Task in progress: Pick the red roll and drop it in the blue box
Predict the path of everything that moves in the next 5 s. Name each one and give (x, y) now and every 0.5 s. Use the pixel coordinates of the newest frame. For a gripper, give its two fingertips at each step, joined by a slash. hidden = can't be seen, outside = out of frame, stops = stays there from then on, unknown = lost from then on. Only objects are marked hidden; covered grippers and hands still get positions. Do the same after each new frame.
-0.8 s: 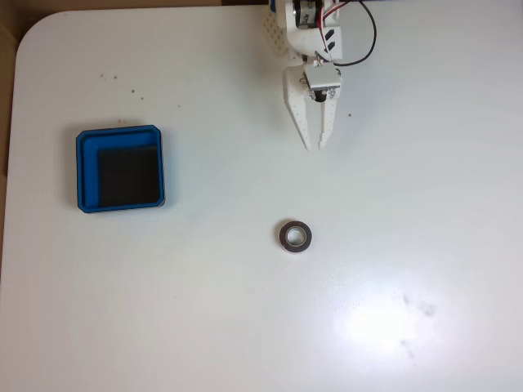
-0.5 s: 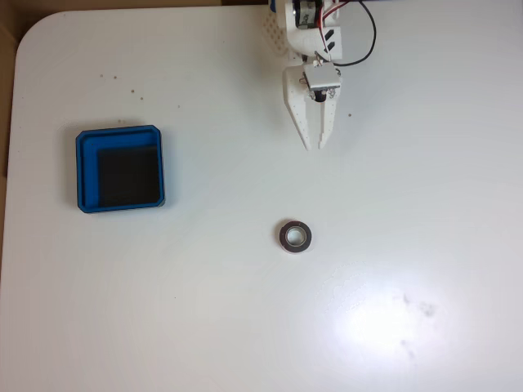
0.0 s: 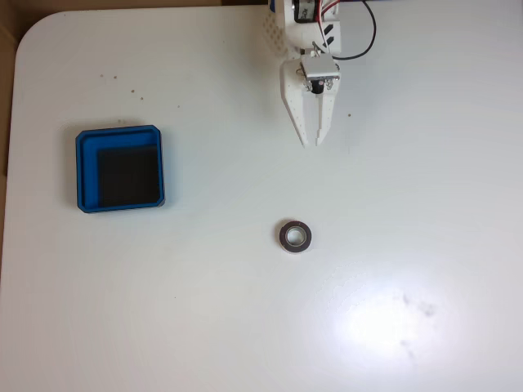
red tape roll: (295, 237) (295, 237) (295, 237) (295, 237) (295, 237) (295, 237) (295, 237) (294, 235) (291, 239) (278, 233) (248, 215)
gripper: (312, 145)/(312, 145) (315, 168)/(315, 168) (317, 210)/(317, 210) (314, 238)/(323, 241) (312, 235)/(325, 240) (307, 236)/(319, 242) (299, 240)/(311, 247) (299, 243)/(311, 249) (300, 242)/(303, 244) (300, 243)/(300, 244) (262, 223)/(263, 224)

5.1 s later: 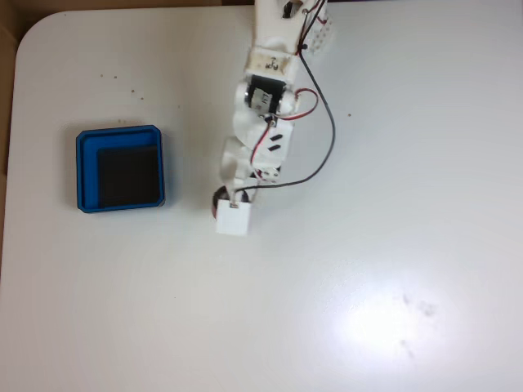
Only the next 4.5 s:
red tape roll: (230, 204) (142, 151) (117, 157) (126, 161) (135, 166) stops
gripper: (241, 215)/(242, 215) (143, 159)/(144, 159) (118, 164)/(118, 165) (120, 165)/(120, 166) (120, 166)/(121, 172) (134, 130)/(136, 138) (160, 97)/(164, 103) (185, 112)/(190, 116) (238, 141)/(247, 143) (310, 153)/(320, 152)

